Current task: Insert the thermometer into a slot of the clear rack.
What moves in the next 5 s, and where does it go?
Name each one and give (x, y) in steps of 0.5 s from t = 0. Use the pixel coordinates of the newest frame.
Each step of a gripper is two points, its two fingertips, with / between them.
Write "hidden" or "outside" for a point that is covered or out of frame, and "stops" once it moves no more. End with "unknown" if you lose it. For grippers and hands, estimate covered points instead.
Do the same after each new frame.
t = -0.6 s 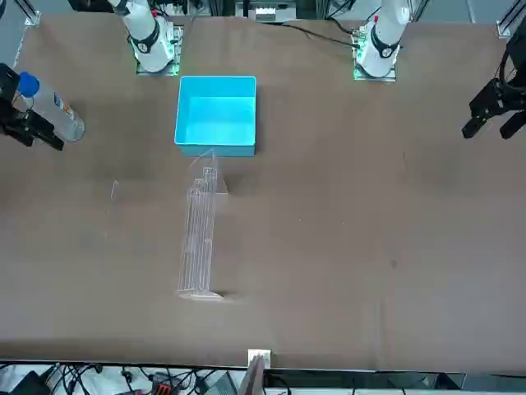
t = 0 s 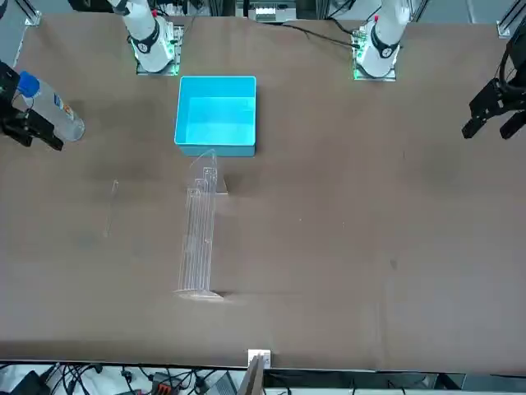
left gripper: (61, 150)/(29, 146) (76, 174)/(47, 172) (95, 196)/(71, 194) (111, 211)/(92, 208) (118, 214)/(101, 211) (119, 213)/(105, 211) (118, 213)/(107, 211) (117, 213)/(109, 211) (116, 216)/(109, 214) (115, 217)/(107, 215) (126, 219)/(118, 217)

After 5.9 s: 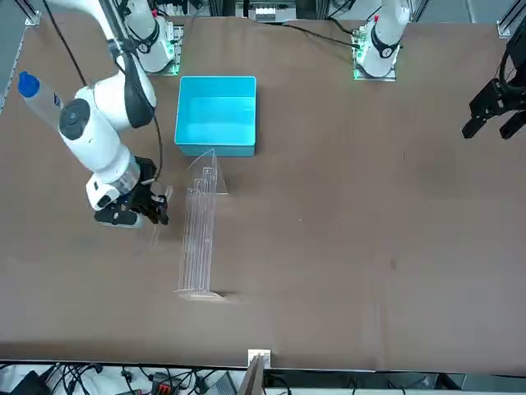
thin clear glass thermometer: (161, 217) (180, 224) (185, 225) (189, 223) stops
left gripper: (166, 224)/(158, 222) (184, 231)/(176, 229) (188, 232)/(181, 230) (193, 231)/(185, 229) (195, 230)/(185, 229) (194, 231)/(179, 228) (193, 231)/(173, 227) (161, 216)/(138, 213) (120, 195)/(92, 193) (85, 172)/(53, 171) (69, 144)/(34, 143)

